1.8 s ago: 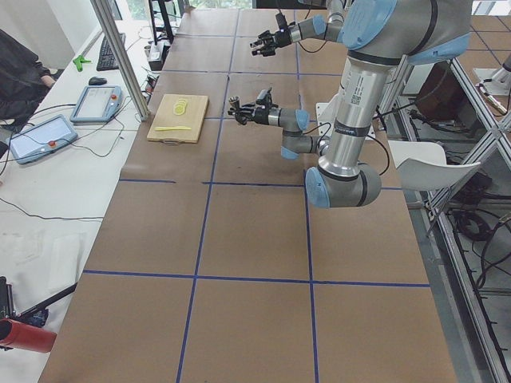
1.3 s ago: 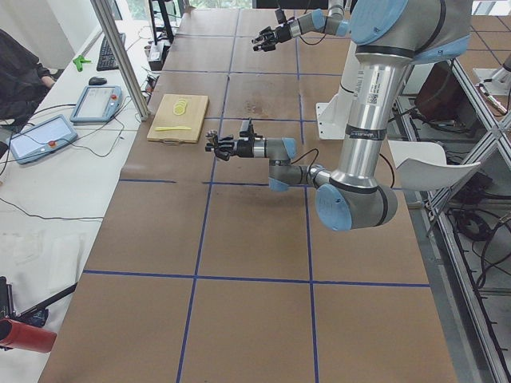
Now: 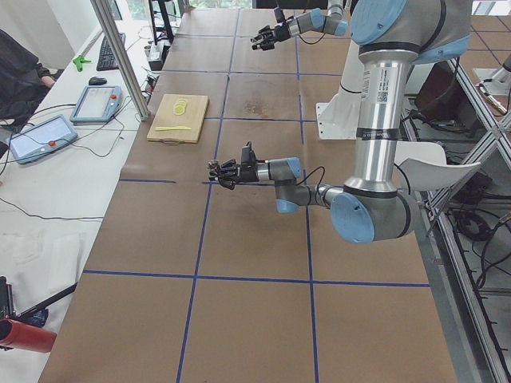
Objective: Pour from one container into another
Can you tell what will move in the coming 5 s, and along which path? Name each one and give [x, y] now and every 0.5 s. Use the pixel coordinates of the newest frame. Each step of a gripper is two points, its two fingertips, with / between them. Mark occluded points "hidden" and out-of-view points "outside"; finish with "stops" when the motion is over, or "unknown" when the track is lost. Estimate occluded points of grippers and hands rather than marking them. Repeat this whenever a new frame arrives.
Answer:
metal jigger: [214, 170] [213, 173] [214, 177] [215, 180] [216, 182] [218, 183] [220, 185] [223, 186] [227, 185] [230, 185] [231, 185]
robot's left gripper: [210, 179]/[210, 176] [208, 182]/[209, 178] [209, 185]/[209, 180] [209, 187]/[208, 182] [210, 190]/[209, 185] [211, 193]/[211, 189] [215, 193]/[214, 189] [219, 192]/[219, 188] [224, 192]/[224, 188] stops

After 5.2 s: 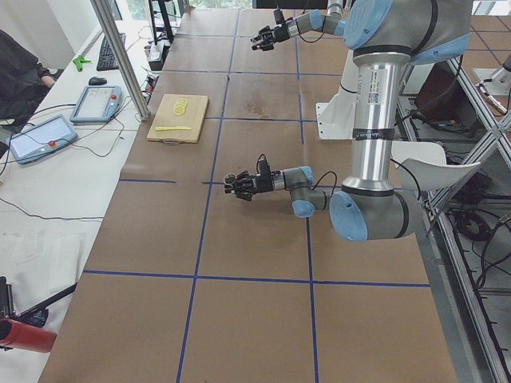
small clear glass: [255, 43] [256, 44] [257, 44] [257, 44] [258, 45] [258, 45] [258, 45] [258, 46] [259, 47] [261, 48] [263, 53]
robot's left gripper: [225, 192]/[225, 188] [225, 192]/[225, 187] [226, 193]/[225, 186] [227, 196]/[226, 184] [231, 199]/[230, 182] [236, 198]/[235, 181] [241, 201]/[240, 184] [248, 202]/[248, 184] [255, 197]/[255, 178] [260, 191]/[261, 172] [267, 181]/[268, 161]
robot's right gripper: [251, 49]/[251, 42] [253, 49]/[252, 43] [253, 49]/[252, 43] [253, 50]/[253, 43] [254, 50]/[253, 44] [254, 51]/[254, 45] [254, 51]/[254, 45] [254, 53]/[254, 47] [255, 53]/[255, 47] [257, 54]/[258, 49] [259, 58]/[260, 53]

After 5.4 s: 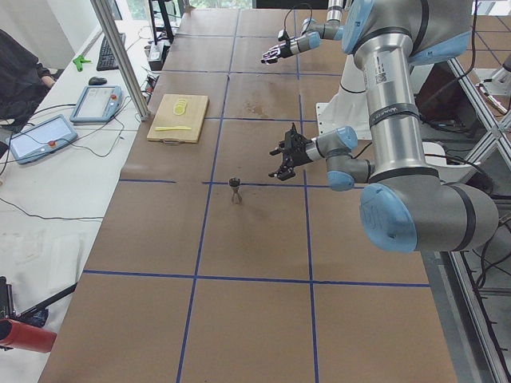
robot's left gripper: [269, 176]/[271, 156] [270, 174]/[271, 154] [270, 173]/[271, 153] [270, 173]/[271, 153] [270, 172]/[272, 153] [280, 152]/[281, 133] [283, 133]/[284, 114] [276, 128]/[279, 110] [258, 125]/[265, 108] [220, 149]/[233, 134] [187, 205]/[206, 188]
robot's right gripper: [261, 62]/[262, 58] [260, 70]/[262, 66] [260, 70]/[261, 65] [260, 68]/[262, 60] [262, 66]/[264, 57] [270, 63]/[272, 54] [277, 61]/[278, 53] [277, 51]/[278, 42] [268, 33]/[267, 26] [262, 19]/[260, 13] [265, 11]/[262, 5]

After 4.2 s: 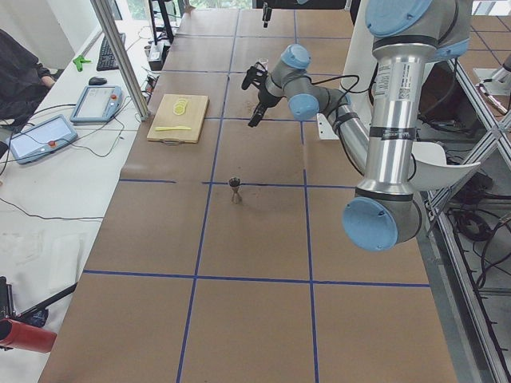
robot's left gripper: [246, 129]/[254, 113] [206, 166]/[221, 151] [184, 226]/[204, 207] [203, 268]/[219, 243] [192, 280]/[207, 254] [199, 280]/[214, 254] [203, 283]/[219, 258] [208, 284]/[221, 257] [211, 283]/[219, 255] [207, 281]/[216, 254] [205, 280]/[214, 252]
robot's right gripper: [264, 27]/[263, 21] [263, 16]/[260, 9] [267, 10]/[263, 4] [265, 10]/[262, 3] [266, 10]/[264, 4] [266, 8]/[265, 3] [267, 8]/[266, 3] [267, 9]/[266, 3] [262, 11]/[262, 5] [258, 11]/[259, 5] [256, 9]/[257, 4]

